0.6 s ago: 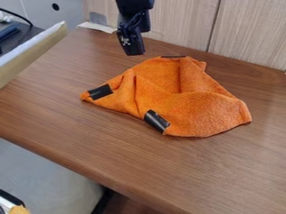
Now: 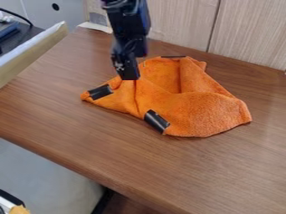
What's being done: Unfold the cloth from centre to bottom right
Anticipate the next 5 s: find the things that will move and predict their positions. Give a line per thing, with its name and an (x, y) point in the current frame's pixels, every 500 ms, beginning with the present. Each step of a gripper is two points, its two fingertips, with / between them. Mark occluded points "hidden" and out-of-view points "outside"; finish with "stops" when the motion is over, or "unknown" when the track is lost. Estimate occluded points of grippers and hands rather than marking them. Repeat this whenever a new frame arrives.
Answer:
orange cloth with black tape: (172, 97) (172, 98) (172, 98) (173, 99) (171, 99) (168, 97) (167, 99) (168, 111) (167, 122) stops
black robot gripper: (131, 80)/(141, 57) (140, 101)/(150, 81) (148, 123)/(159, 104) (157, 138)/(166, 125) (159, 133)/(164, 127) (159, 118)/(164, 115) (153, 120)/(158, 116) (136, 158)/(142, 154) (132, 185)/(137, 181) (136, 187)/(142, 180) (137, 183)/(145, 157)

